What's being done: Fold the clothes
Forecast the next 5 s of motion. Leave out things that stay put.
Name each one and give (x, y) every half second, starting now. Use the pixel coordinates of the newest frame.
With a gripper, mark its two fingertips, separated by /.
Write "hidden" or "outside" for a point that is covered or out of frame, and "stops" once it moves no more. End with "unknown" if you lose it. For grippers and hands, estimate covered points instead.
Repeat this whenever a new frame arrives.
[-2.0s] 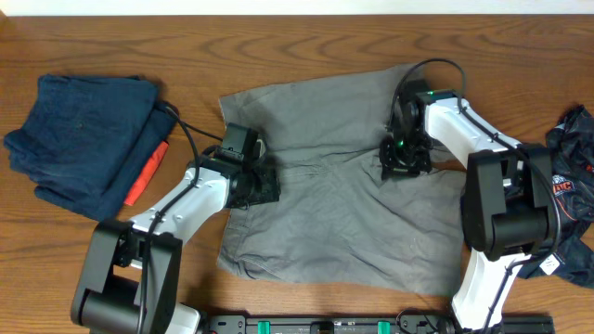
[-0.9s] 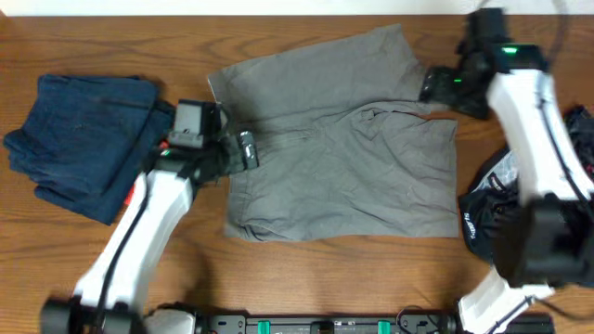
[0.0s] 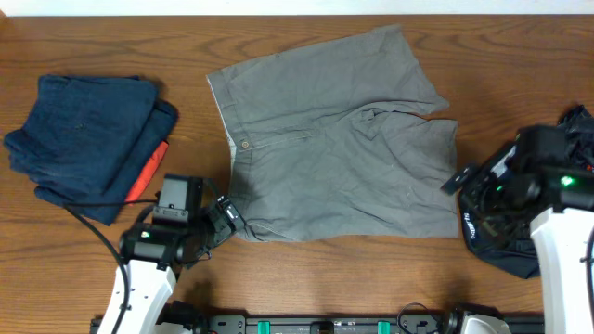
grey shorts: (336, 143) (336, 143) (336, 143) (336, 143) (334, 145) (329, 149) (323, 153) (321, 153) (321, 149) stops
robot's left gripper: (204, 243)/(240, 217) (219, 243)/(242, 222) (236, 232)/(237, 231) (236, 227)/(236, 227) (235, 235)/(235, 234) (235, 236)/(236, 235) (237, 251)/(238, 251) (233, 250)/(234, 250) (219, 234)/(220, 233) (199, 187)/(199, 186) (200, 172)/(201, 171)
robot's right gripper: (441, 190)/(475, 227) (420, 214)/(447, 253) (418, 225)/(444, 264) (416, 233)/(440, 274) (415, 221)/(429, 257) (424, 226)/(428, 237) (433, 232)/(433, 232) (471, 187)/(471, 187) (470, 109)/(470, 109) (411, 55)/(411, 55) (381, 59)/(381, 59)

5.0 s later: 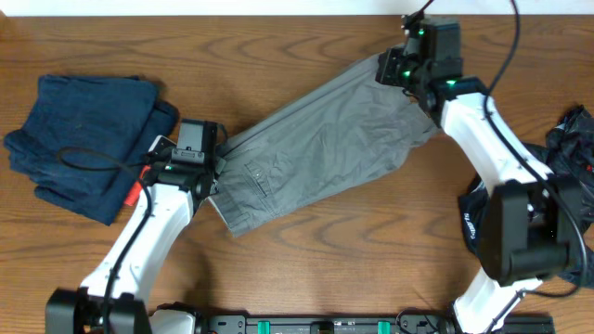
grey shorts: (321, 145) (314, 143) (313, 143) (318, 145) (329, 150) (332, 153) (308, 159) (297, 168) (297, 171) (299, 168) (311, 158)
robot's left gripper: (200, 172)/(201, 171) (152, 156)/(170, 123) (187, 214)/(212, 179) (208, 202)/(233, 169) (227, 185)/(238, 174) (230, 175)/(231, 175) (229, 162)/(230, 162) (227, 137)/(228, 136) (227, 138)/(228, 138) (232, 131)/(232, 130) (293, 125)/(294, 125)
robot's right gripper: (381, 59)/(381, 59) (374, 53)/(395, 55) (383, 119)/(394, 120) (406, 165)/(411, 165) (415, 175)/(417, 175) (402, 132)/(402, 132) (322, 165)/(322, 165) (270, 205)/(270, 205) (363, 144)/(364, 144) (382, 184)/(383, 184) (369, 189)/(369, 189)

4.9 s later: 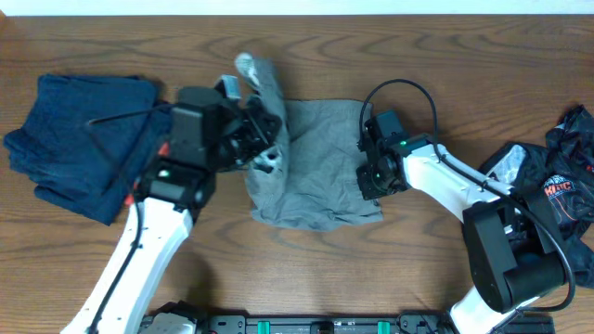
grey shorts: (309, 158) (317, 160) (316, 165) (315, 165) (315, 171) (320, 176) (327, 170) (333, 171) (336, 168) (272, 138) (98, 98)
robot's left gripper: (280, 121)/(280, 121) (330, 134)/(331, 133) (325, 131)/(335, 126) (275, 118)/(286, 113) (264, 177)/(275, 173) (297, 228)/(298, 227) (248, 144)/(280, 135) (263, 152)/(296, 147) (305, 168)/(307, 167) (246, 114)/(247, 114) (50, 105)/(51, 105)
robot's right gripper: (370, 189)/(370, 189) (367, 191)/(368, 190) (388, 188)/(394, 188) (356, 137)/(362, 137) (337, 221)/(340, 221) (389, 163)/(397, 164) (390, 138)/(400, 139) (368, 156)/(381, 155) (368, 159)/(382, 159) (407, 164)/(418, 165) (412, 166)/(423, 167)

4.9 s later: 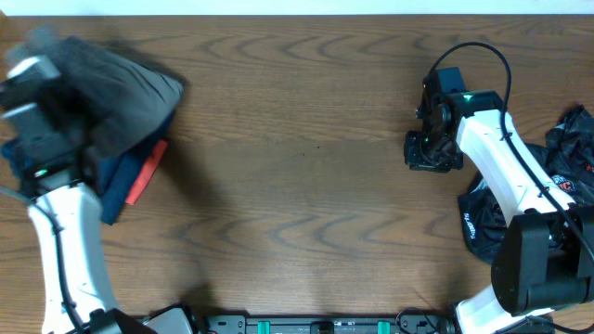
grey shorts: (100, 95) (89, 113) (84, 106) (88, 114) (89, 118) (79, 126) stops
robot's left gripper: (73, 92)/(74, 91) (41, 131)/(42, 130) (29, 119)/(32, 115) (2, 153)/(22, 109) (19, 102)/(39, 67) (48, 166)/(58, 128) (47, 104)/(71, 73) (208, 137)/(246, 128) (209, 224)/(253, 218) (157, 207)/(211, 201) (135, 227)/(191, 218)
robot's right gripper: (412, 165)/(423, 166) (412, 167)/(423, 168) (412, 166)/(424, 168) (412, 168)/(424, 170) (412, 168)/(424, 169) (412, 170)/(425, 171) (407, 168)/(427, 170) (378, 153)/(418, 160) (382, 188)/(424, 198) (395, 168)/(442, 174) (433, 182)/(485, 194)

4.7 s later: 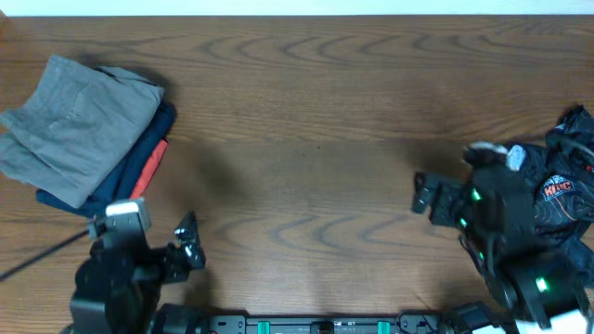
robot's left gripper: (137, 221)/(193, 213) (135, 227)/(191, 218) (135, 227)/(191, 218) (135, 227)/(191, 218) (135, 227)/(190, 218) (135, 227)/(190, 218) (135, 227)/(190, 218) (128, 237)/(183, 224) (142, 210)/(189, 196) (150, 195)/(194, 184) (151, 195)/(196, 184)
robot's right gripper: (419, 174)/(470, 183) (434, 185)/(486, 196) (435, 187)/(488, 198) (437, 181)/(490, 181) (429, 184)/(481, 180) (425, 188)/(475, 184) stops

